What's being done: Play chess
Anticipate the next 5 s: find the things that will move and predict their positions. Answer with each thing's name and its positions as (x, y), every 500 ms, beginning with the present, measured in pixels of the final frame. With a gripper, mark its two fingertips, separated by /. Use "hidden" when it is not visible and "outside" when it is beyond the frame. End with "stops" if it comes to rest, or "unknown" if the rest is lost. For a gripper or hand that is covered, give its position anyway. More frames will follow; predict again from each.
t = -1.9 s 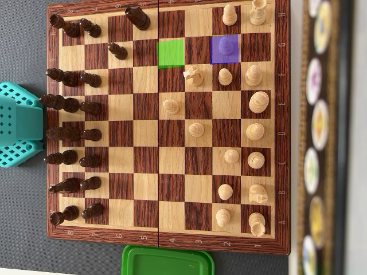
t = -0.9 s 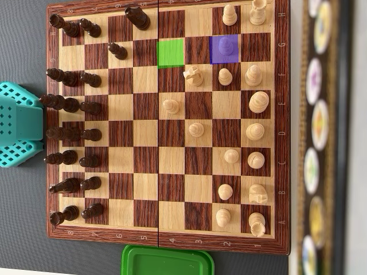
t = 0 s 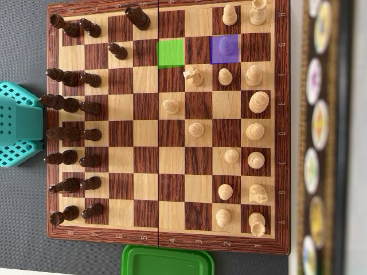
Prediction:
gripper: outside outside outside (43, 52)/(44, 61) (81, 45)/(82, 53) (150, 43)/(151, 50) (189, 24)/(190, 31) (201, 23)/(203, 30) (218, 10)/(222, 24) (233, 10)/(237, 24) (241, 26)/(244, 40)

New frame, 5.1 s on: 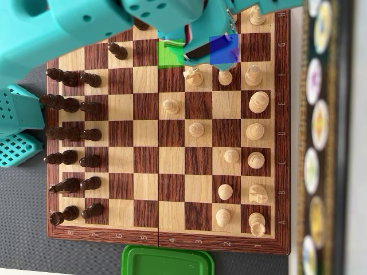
white chess pawn: hidden hidden hidden hidden hidden (216, 49) (189, 51) (170, 47) stops
gripper: (241, 27)/(244, 40) (244, 28)/(247, 42) (244, 28)/(245, 33) (244, 30)/(245, 32) (244, 29)/(245, 32) (226, 28)/(227, 31) (201, 36)/(201, 39) (179, 28)/(179, 30) (183, 24)/(184, 26) stops

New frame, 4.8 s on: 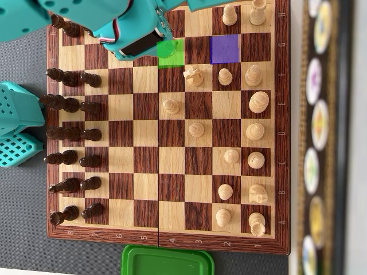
gripper: (183, 25)/(184, 27) (182, 27)/(182, 29) (182, 27)/(182, 29) (182, 27)/(184, 35) (182, 22)/(185, 30) (176, 16)/(178, 26) (152, 58)/(152, 69) (149, 105)/(148, 117) (159, 102)/(159, 117) (70, 85)/(71, 105) outside

